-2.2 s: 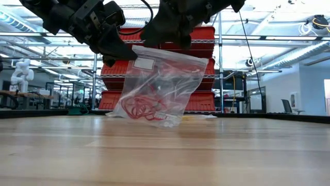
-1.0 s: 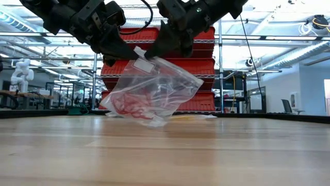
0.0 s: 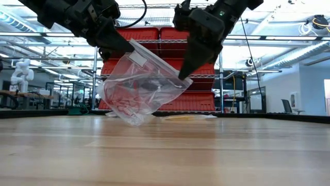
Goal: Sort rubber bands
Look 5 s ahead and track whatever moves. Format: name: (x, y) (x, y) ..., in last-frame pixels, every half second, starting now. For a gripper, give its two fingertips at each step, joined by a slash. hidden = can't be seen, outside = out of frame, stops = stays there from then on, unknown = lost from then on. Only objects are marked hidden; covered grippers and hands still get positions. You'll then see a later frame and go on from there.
zip bag with red rubber bands: (142, 84) (142, 86) (148, 97) (142, 111) (146, 120) (147, 122) (147, 122) (147, 122) (146, 122) (152, 122) (155, 122)
zip bag with yellow rubber bands: (188, 117) (188, 117) (188, 117) (188, 117) (188, 117) (187, 117) (211, 118) (250, 122) (263, 125) stops
robot's left gripper: (133, 50)/(133, 50) (133, 50)/(133, 50) (129, 69)/(128, 69) (136, 80)/(136, 78) (128, 92)/(129, 91) (129, 94)/(129, 94) (124, 98)/(124, 98) (122, 97)/(122, 97) (125, 77)/(125, 77) (121, 79)/(121, 79) (119, 80)/(119, 80)
robot's right gripper: (181, 78)/(181, 78) (185, 81)/(185, 81) (192, 83)/(193, 84) (200, 87)/(201, 88) (202, 90)/(202, 89) (193, 103)/(193, 103) (211, 122)/(211, 122) (284, 131)/(284, 131) (205, 76)/(205, 76) (186, 124)/(186, 124) (189, 119)/(189, 119)

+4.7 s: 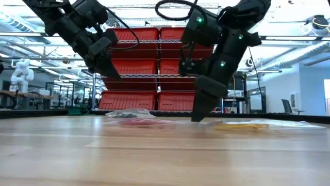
zip bag with yellow rubber bands: (263, 125) (259, 124) (255, 123) (252, 122) (248, 122) stops
zip bag with black rubber bands: (130, 114) (130, 114) (130, 114) (130, 114) (127, 114) (115, 115) (96, 116) (77, 118) (69, 118) stops
robot's left gripper: (119, 80)/(119, 80) (118, 81)/(118, 81) (113, 87)/(113, 87) (122, 98)/(122, 98) (122, 116)/(123, 116) (108, 120)/(108, 120) (83, 121)/(83, 121) (70, 120)/(70, 120) (68, 115)/(68, 115) (67, 112)/(67, 112) (77, 94)/(77, 94)
robot's right gripper: (195, 125)/(195, 125) (188, 104)/(188, 104) (245, 116)/(245, 116) (246, 122)/(246, 122) (229, 110)/(229, 110) (240, 112)/(240, 112) (243, 112)/(243, 112) (203, 97)/(203, 97) (186, 104)/(186, 104) (184, 120)/(184, 120) (179, 108)/(179, 108)

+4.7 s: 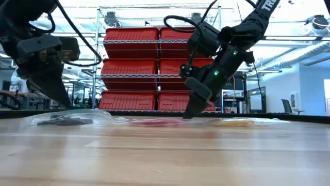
robot's left gripper: (67, 107)/(67, 107) (87, 86)/(87, 86) (103, 43)/(103, 43) (109, 38)/(109, 38) (100, 37)/(100, 37) (87, 46)/(87, 46) (90, 50)/(90, 49) (90, 52)/(90, 52) stops
robot's right gripper: (184, 120)/(184, 120) (175, 91)/(175, 91) (206, 58)/(206, 58) (241, 35)/(241, 35) (255, 31)/(255, 31) (256, 42)/(256, 42) (252, 51)/(252, 51) (251, 55)/(251, 55) (252, 49)/(252, 49) stops

